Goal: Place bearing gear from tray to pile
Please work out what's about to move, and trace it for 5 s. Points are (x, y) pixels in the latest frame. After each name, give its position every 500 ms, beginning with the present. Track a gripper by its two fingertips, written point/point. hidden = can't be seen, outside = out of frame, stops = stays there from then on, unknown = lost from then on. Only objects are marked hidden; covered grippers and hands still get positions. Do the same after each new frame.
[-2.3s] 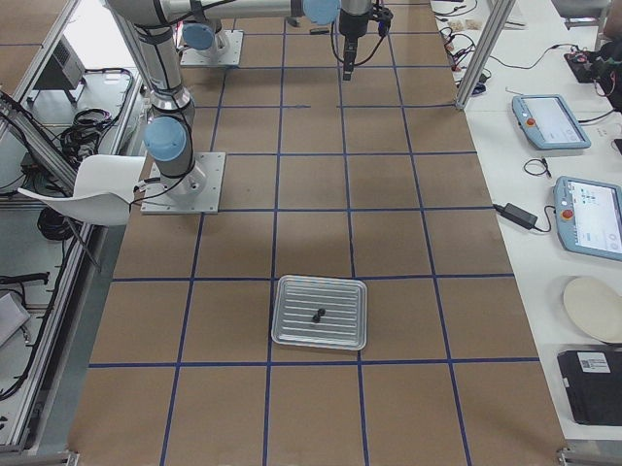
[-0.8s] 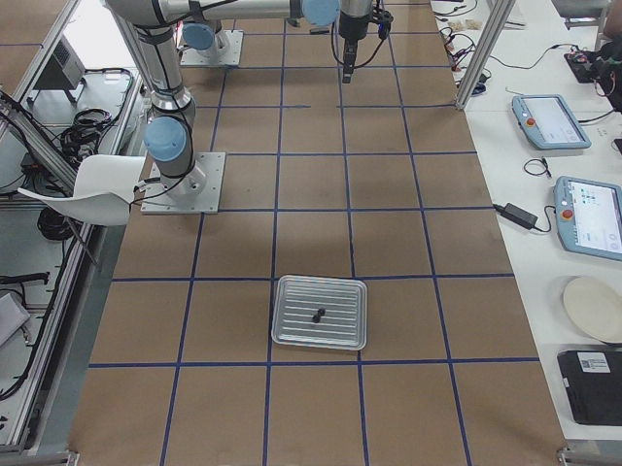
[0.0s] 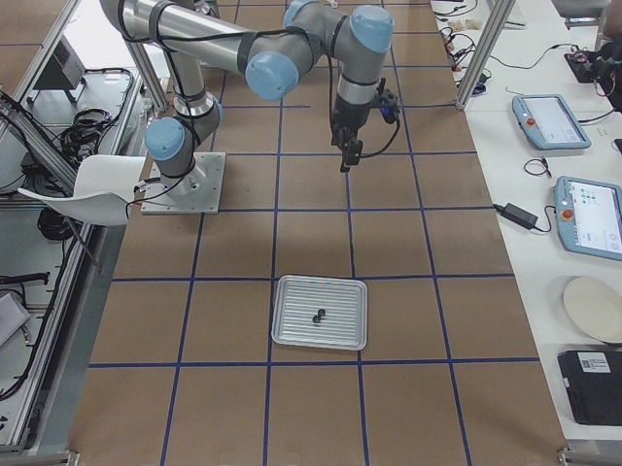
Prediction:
small black bearing gear: (322, 312) (322, 312) (322, 312) (322, 312) (322, 312) (322, 312) (323, 307) (329, 285) (336, 263) (344, 196) (347, 138)
robot's right gripper: (335, 149)/(344, 174) (323, 248)/(345, 275) (316, 302)/(341, 322) (311, 301)/(333, 318) (315, 304)/(331, 316) (315, 306)/(330, 316) (317, 309)/(325, 315) (317, 311)/(323, 315) (325, 273)/(330, 279) (342, 189)/(344, 195) (348, 127)/(349, 132)

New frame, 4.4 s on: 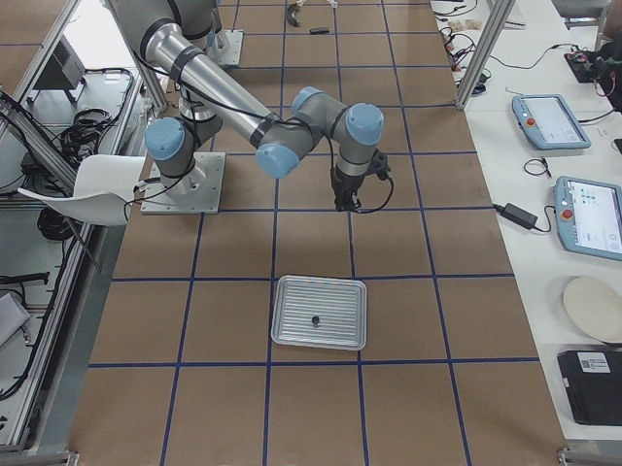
small black bearing gear: (343, 208) (347, 150) (349, 111) (351, 109) (353, 108) hidden hidden hidden hidden (347, 104) (347, 104)
robot's left gripper: outside outside outside outside outside outside (338, 23)/(337, 34) (340, 61)/(341, 74) (338, 79)/(340, 95) (344, 87)/(346, 102) (347, 91)/(349, 106)
robot's right gripper: (339, 205)/(342, 211) (348, 137)/(348, 142) (351, 100)/(350, 104) (345, 93)/(344, 98) (353, 90)/(349, 103) (364, 113)/(363, 127) (360, 165)/(363, 181) (336, 241)/(342, 261) (320, 296)/(326, 315) (313, 308)/(318, 325) (313, 311)/(317, 326)

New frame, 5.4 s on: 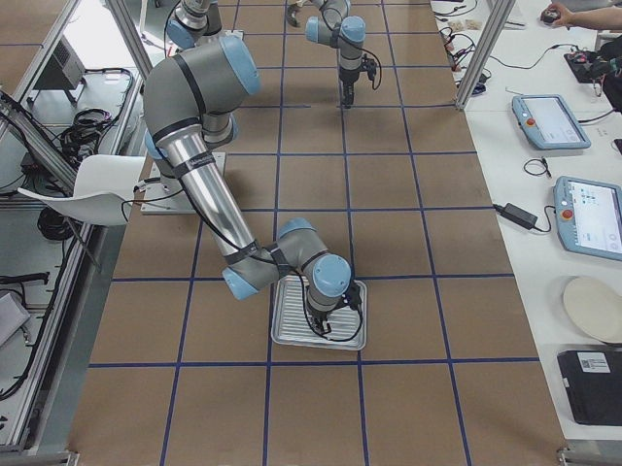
small black bearing gear: (316, 319) (326, 281) (335, 242) (338, 192) (335, 132) (334, 107) stops
robot's left gripper: (347, 94)/(349, 106) (346, 98)/(346, 104) (346, 96)/(346, 100) (348, 66)/(348, 70) (341, 39)/(341, 43) (335, 18)/(335, 21) (325, 9)/(325, 12) (322, 12)/(321, 16) (332, 13)/(330, 24) (343, 38)/(343, 50) (344, 64)/(345, 76)
robot's right gripper: (313, 313)/(317, 325) (314, 314)/(316, 322) (328, 254)/(329, 261) (342, 171)/(340, 177) (339, 119)/(336, 123) (334, 92)/(331, 95) (335, 96)/(332, 100) (358, 87)/(349, 103) (353, 73)/(348, 94) (346, 67)/(344, 88) (348, 59)/(347, 78)

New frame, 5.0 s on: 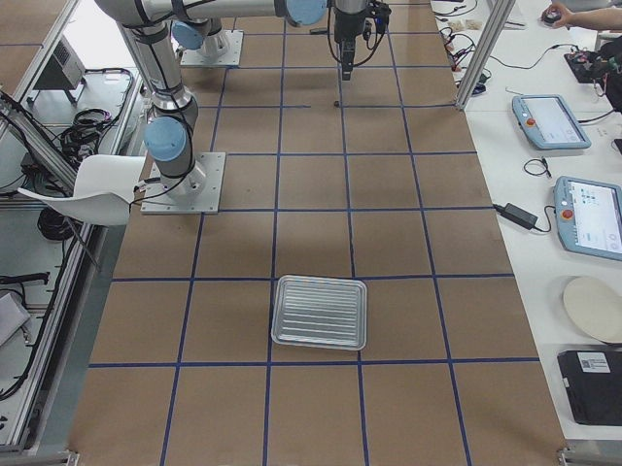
robot's left gripper: (344, 62)/(345, 74) (336, 81)/(338, 94) (331, 91)/(334, 105) (336, 93)/(340, 106) (338, 94)/(340, 106) (335, 97)/(337, 108) (336, 101)/(337, 106) (339, 96)/(340, 100) (346, 66)/(347, 69) (340, 37)/(340, 41) (333, 23)/(333, 26)

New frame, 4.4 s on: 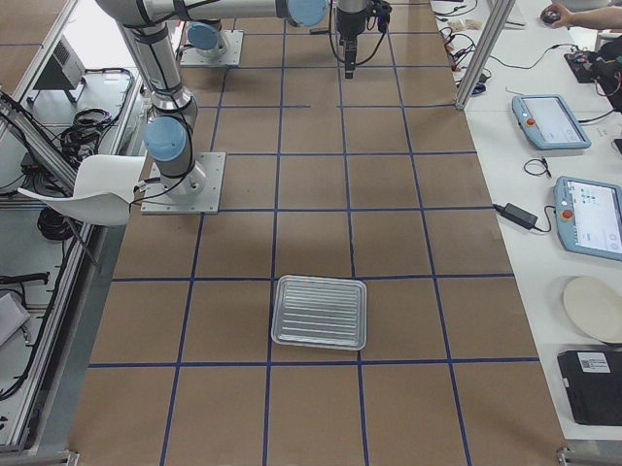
robot's left gripper: (342, 41)/(342, 44) (335, 26)/(334, 29) (327, 15)/(326, 17) (322, 13)/(322, 15) (323, 14)/(322, 16) (324, 15)/(323, 18) (327, 7)/(324, 16) outside/(338, 10) outside outside outside

